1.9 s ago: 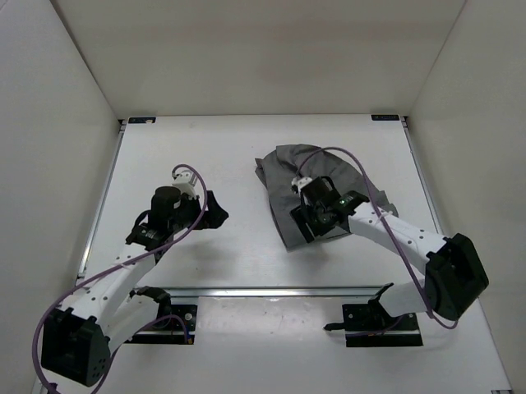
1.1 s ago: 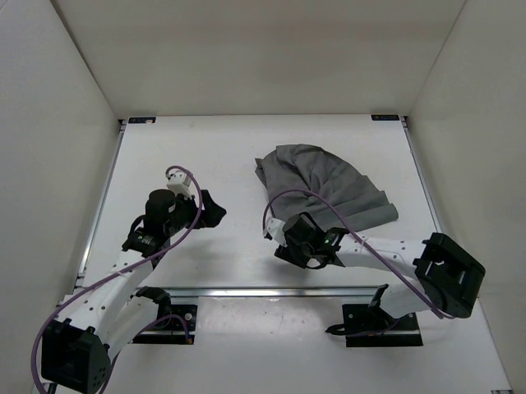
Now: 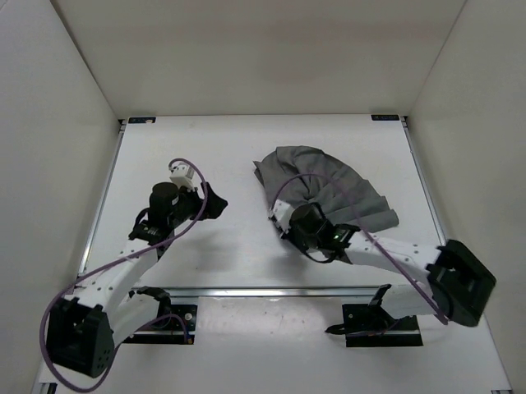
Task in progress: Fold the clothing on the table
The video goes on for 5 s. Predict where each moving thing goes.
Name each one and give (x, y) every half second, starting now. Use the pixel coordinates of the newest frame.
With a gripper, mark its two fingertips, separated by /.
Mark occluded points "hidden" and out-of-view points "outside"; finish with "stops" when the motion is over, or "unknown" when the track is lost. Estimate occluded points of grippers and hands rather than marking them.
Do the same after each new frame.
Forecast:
grey pleated skirt: (322, 193) (324, 191) (323, 191) (322, 191) (323, 191) (325, 193) (329, 197) (332, 204) (333, 206) stops
robot's left gripper: (208, 202)/(227, 202) (245, 181)/(257, 180) (250, 175)/(262, 177) (242, 170)/(257, 181) (248, 168)/(260, 177) (254, 167)/(265, 179) (256, 167)/(268, 182) (260, 172)/(267, 181) (271, 156)/(277, 164) (267, 156)/(274, 161) (277, 165)/(280, 167)
robot's right gripper: (291, 236)/(291, 236) (317, 224)/(317, 224) (327, 219)/(327, 219) (329, 211)/(329, 211) (330, 210)/(330, 210) (331, 206)/(331, 206) (332, 196)/(332, 196) stops

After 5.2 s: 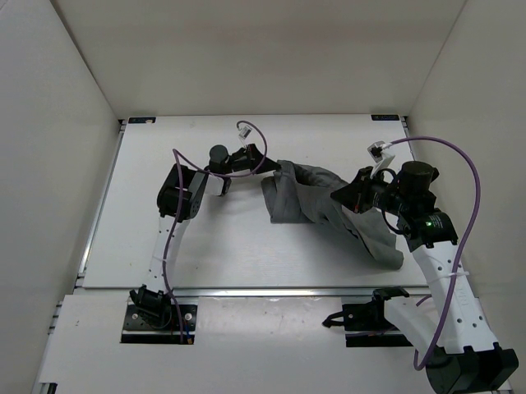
grey pleated skirt: (333, 209) (332, 213) (301, 180) (286, 169) (284, 185) (280, 207) (281, 216) (284, 218) (283, 204) stops
robot's left gripper: (281, 166)/(281, 166) (278, 171)/(278, 171) (230, 112)/(230, 112) (212, 123)/(212, 123) (211, 97)/(211, 97) (227, 195)/(227, 195) (216, 207)/(216, 207) (218, 194)/(218, 194) (220, 181)/(222, 180) (204, 178)/(218, 173) (201, 207)/(212, 202)
robot's right gripper: (332, 194)/(332, 194) (332, 194)/(332, 194) (351, 167)/(351, 167) (356, 135)/(356, 135) (358, 84)/(358, 84) (324, 209)/(324, 209) (336, 219)/(336, 219) (330, 187)/(330, 187) (323, 171)/(323, 171) (341, 161)/(349, 162) (357, 194)/(365, 197)

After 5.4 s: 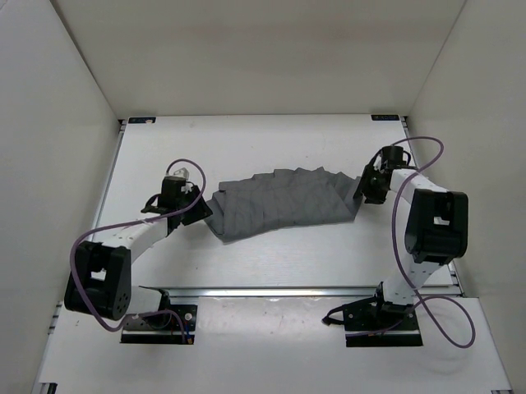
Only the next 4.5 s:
grey pleated skirt: (284, 201) (284, 201) (276, 201) (255, 203) (251, 209) (246, 214) (245, 210) (269, 202) (274, 202) (280, 202)
robot's left gripper: (200, 216)/(212, 212) (203, 221)/(214, 217) (209, 219)/(209, 219) (209, 219)/(209, 219) (208, 220)/(208, 220) (208, 221)/(208, 221) (205, 218)/(205, 218) (207, 219)/(207, 219) (210, 216)/(212, 215) (205, 210)/(225, 204)
robot's right gripper: (356, 196)/(364, 199) (357, 195)/(360, 196) (335, 169)/(335, 169) (259, 178)/(259, 178) (228, 204)/(228, 204) (215, 224)/(215, 224) (210, 229)/(210, 229) (237, 210)/(237, 210) (250, 207)/(255, 203) (288, 184)/(297, 181)

